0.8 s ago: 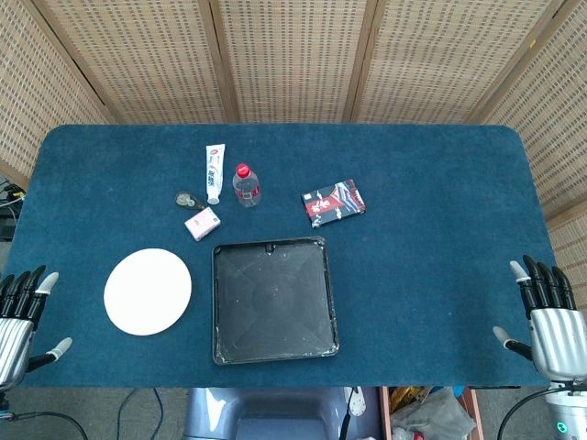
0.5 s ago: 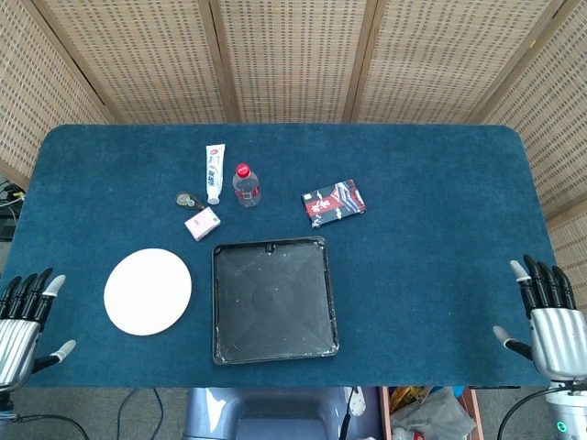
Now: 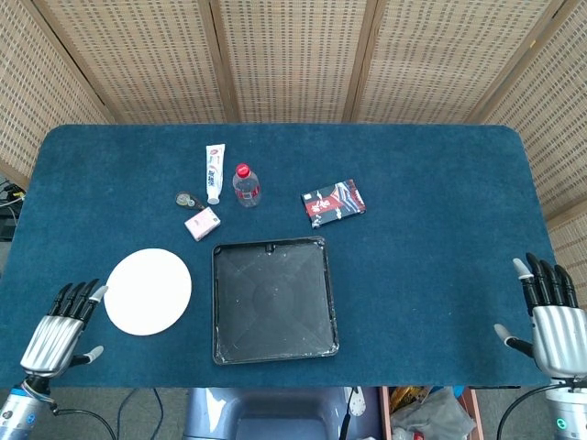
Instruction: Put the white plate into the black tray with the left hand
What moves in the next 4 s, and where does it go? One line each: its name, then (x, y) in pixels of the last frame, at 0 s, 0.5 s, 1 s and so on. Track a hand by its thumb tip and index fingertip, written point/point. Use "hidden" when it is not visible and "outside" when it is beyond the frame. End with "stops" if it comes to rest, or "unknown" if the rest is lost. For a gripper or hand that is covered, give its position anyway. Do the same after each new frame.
white round plate: (148, 291) (148, 291) (148, 291) (148, 288) (159, 272) (196, 258) (270, 289) (283, 293) (283, 293)
left robot hand: (102, 348)/(105, 287) (119, 342)/(123, 299) (133, 337)/(138, 307) (138, 329)/(141, 308) (144, 312)/(145, 299) (175, 300)/(178, 286) (242, 324)/(252, 304) (253, 331)/(276, 278) (226, 320)/(248, 263)

